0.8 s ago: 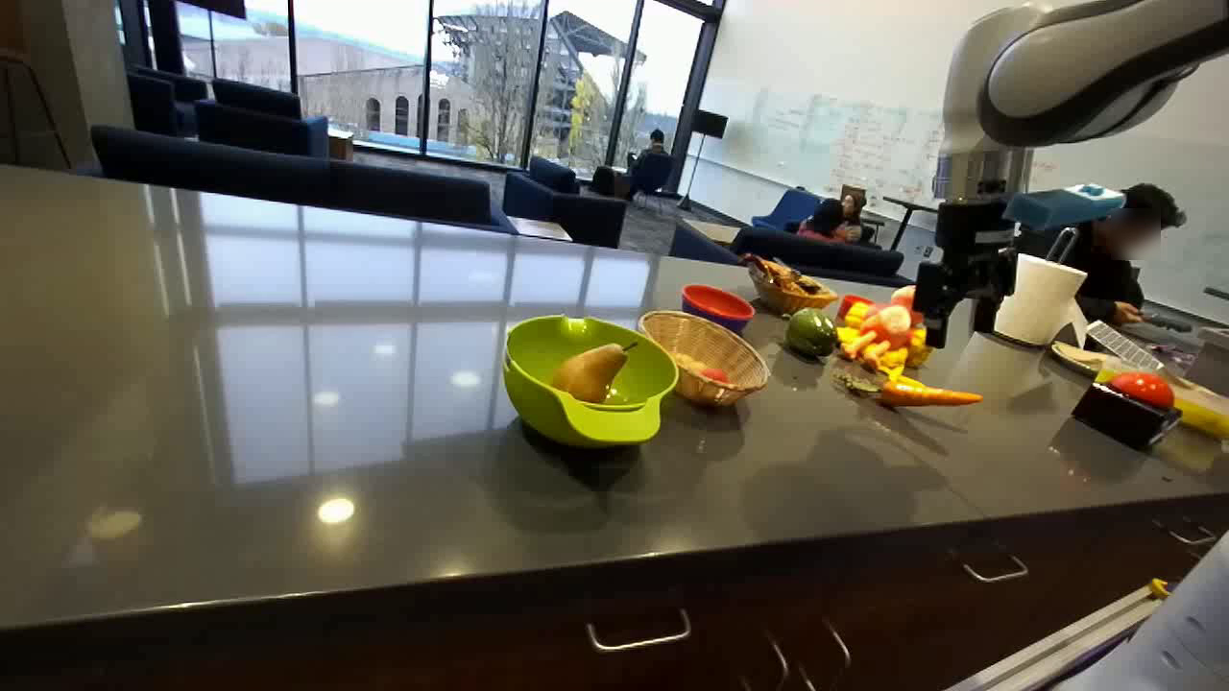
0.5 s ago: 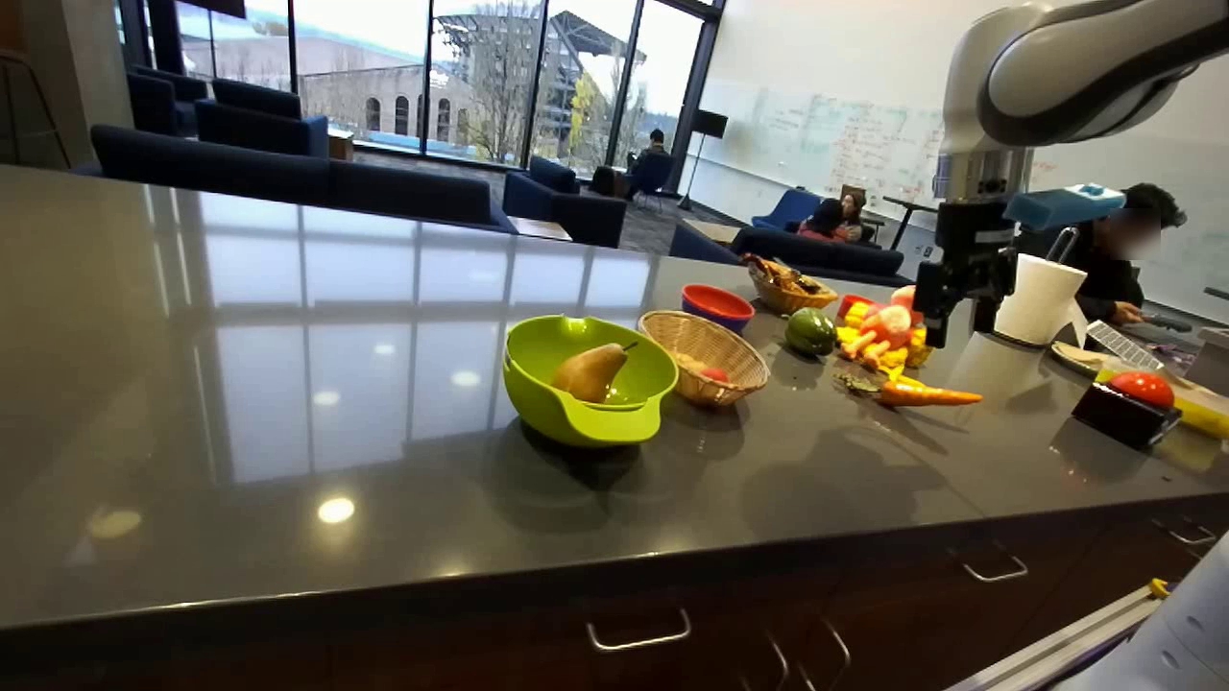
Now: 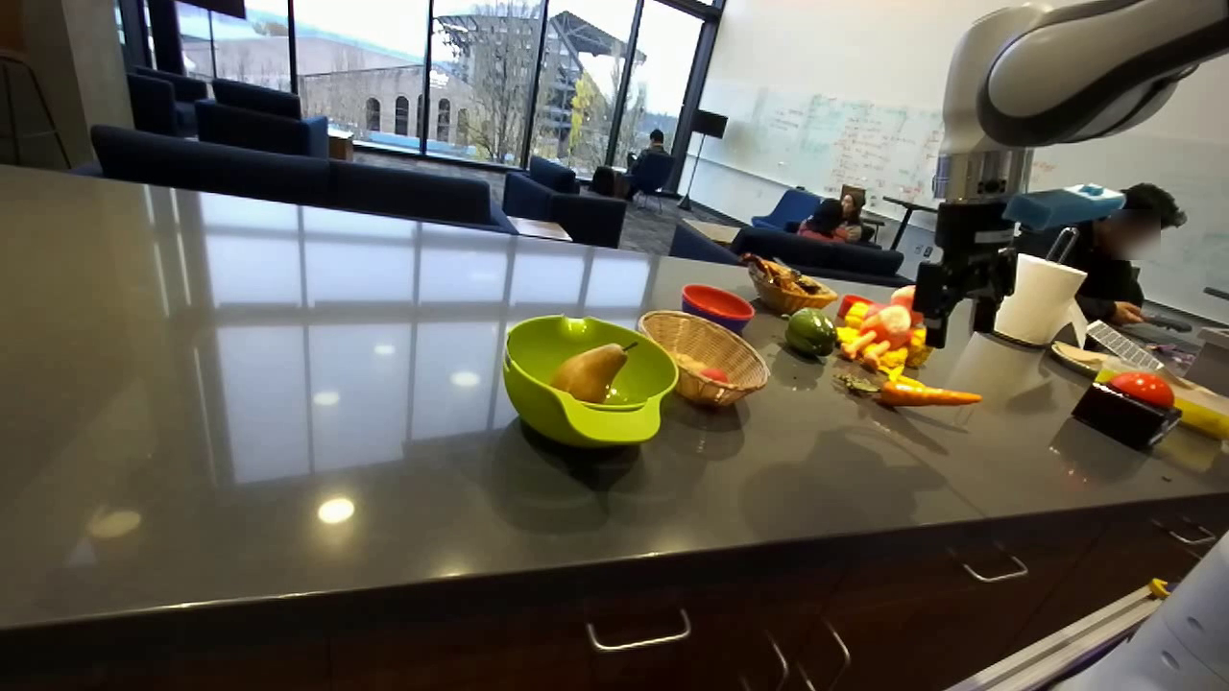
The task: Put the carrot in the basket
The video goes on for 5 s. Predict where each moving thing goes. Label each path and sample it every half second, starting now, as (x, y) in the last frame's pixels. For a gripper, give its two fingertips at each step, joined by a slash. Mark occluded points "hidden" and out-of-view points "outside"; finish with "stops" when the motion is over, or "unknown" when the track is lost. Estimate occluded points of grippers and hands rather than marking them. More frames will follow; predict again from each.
orange carrot: (918, 393) (918, 393) (918, 393) (918, 393) (918, 393) (918, 394) (920, 395) (919, 390) (908, 370) (860, 352) (812, 333)
gripper: (978, 333)/(934, 347) (967, 330)/(931, 348) (957, 328)/(941, 360) (944, 349)/(944, 385) (927, 369)/(934, 406) (920, 375)/(930, 412) (925, 396)/(931, 416) (925, 397)/(928, 410) (915, 378)/(917, 391) (871, 343)/(869, 356) (820, 330)/(812, 342)

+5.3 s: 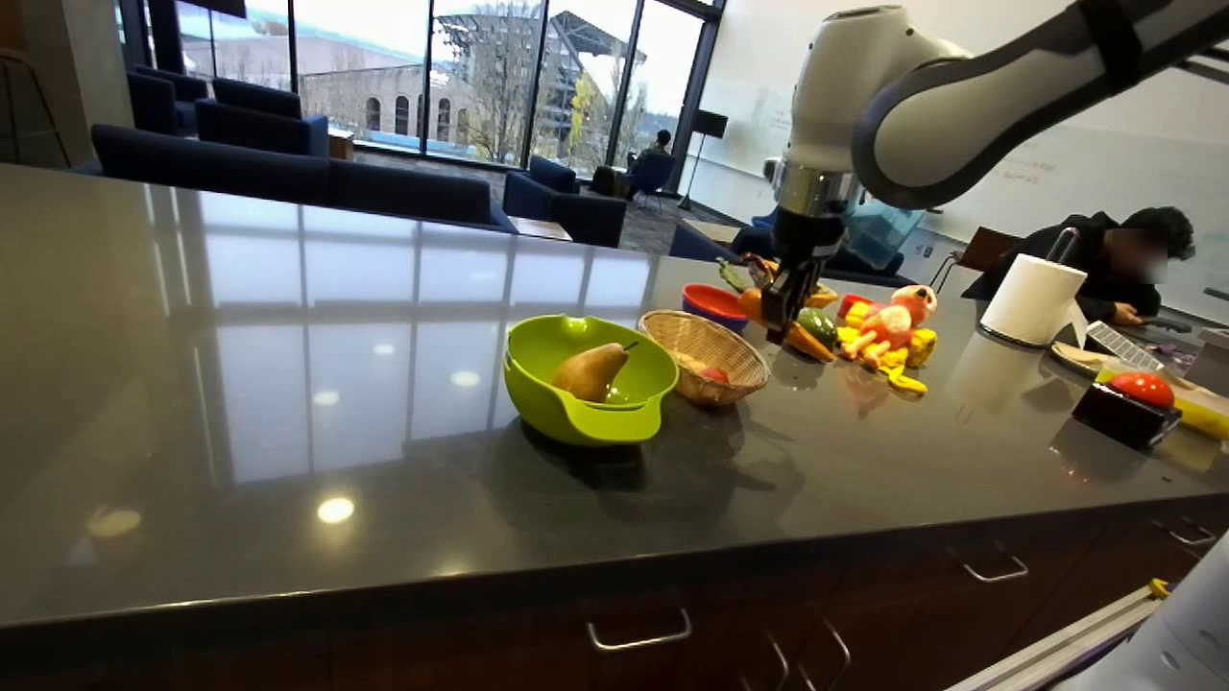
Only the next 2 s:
orange carrot: (780, 321) (732, 319) (711, 326) (696, 335) (682, 344)
gripper: (784, 331)/(774, 342) (739, 329)/(728, 337) (706, 338)/(694, 346) (710, 327)/(688, 341) (775, 326)/(745, 347)

